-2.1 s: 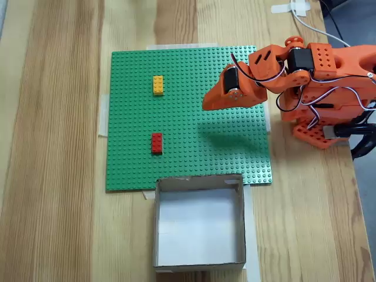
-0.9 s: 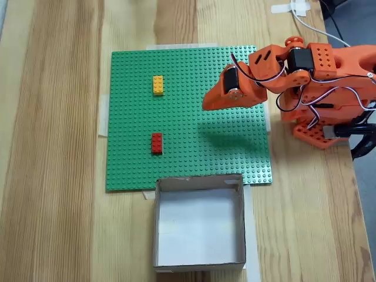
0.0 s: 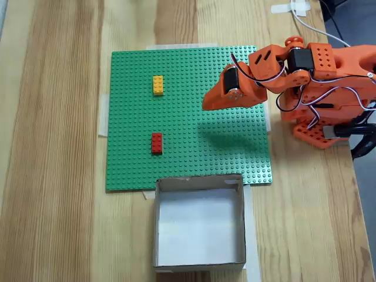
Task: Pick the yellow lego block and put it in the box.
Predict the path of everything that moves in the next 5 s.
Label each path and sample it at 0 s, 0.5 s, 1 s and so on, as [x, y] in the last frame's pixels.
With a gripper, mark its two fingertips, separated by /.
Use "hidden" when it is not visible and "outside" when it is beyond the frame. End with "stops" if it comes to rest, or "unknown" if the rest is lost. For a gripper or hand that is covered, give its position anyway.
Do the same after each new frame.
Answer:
gripper: [206, 111]/[206, 111] [206, 111]/[206, 111] [206, 111]/[206, 111] [206, 111]/[206, 111] [206, 112]/[206, 112] [211, 108]/[211, 108] [208, 91]/[208, 91] [204, 78]/[204, 78] [200, 72]/[200, 72] [195, 68]/[195, 68] [181, 70]/[181, 70]

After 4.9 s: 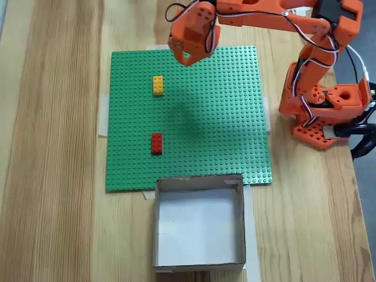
gripper: [184, 69]/[184, 68] [177, 75]/[173, 73] [174, 78]/[163, 76] [169, 81]/[157, 79] [170, 84]/[156, 81] [169, 86]/[154, 84] [167, 86]/[152, 84] [166, 85]/[153, 82] [165, 87]/[153, 84] [164, 86]/[157, 85] [165, 85]/[159, 84]

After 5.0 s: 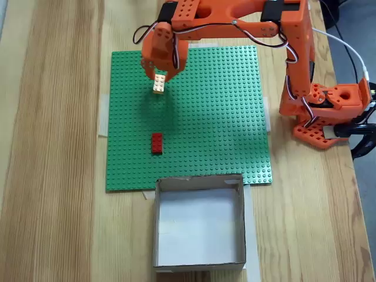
yellow lego block: [159, 84] [160, 76] [164, 76] [176, 91] [198, 114] [211, 136] [211, 158] [217, 187] [218, 211] [210, 222] [204, 225]
gripper: [165, 85]/[159, 84] [166, 75]/[158, 72] [168, 76]/[161, 74] [178, 91]/[170, 89] [200, 110]/[192, 109] [215, 132]/[208, 133] [205, 149]/[197, 151] [211, 179]/[204, 183] [221, 200]/[214, 205] [210, 212]/[203, 217] [201, 215]/[194, 220]

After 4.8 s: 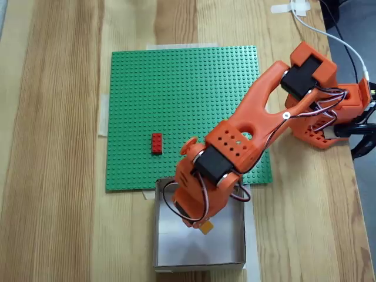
gripper: [203, 215]/[197, 220] [203, 216]/[196, 221] [205, 216]/[199, 222] [212, 217]/[200, 228] [209, 209]/[197, 220] [200, 177]/[189, 184] [183, 129]/[175, 129] [191, 91]/[191, 91] [202, 97]/[202, 97] [203, 105]/[203, 105] [206, 112]/[206, 112]

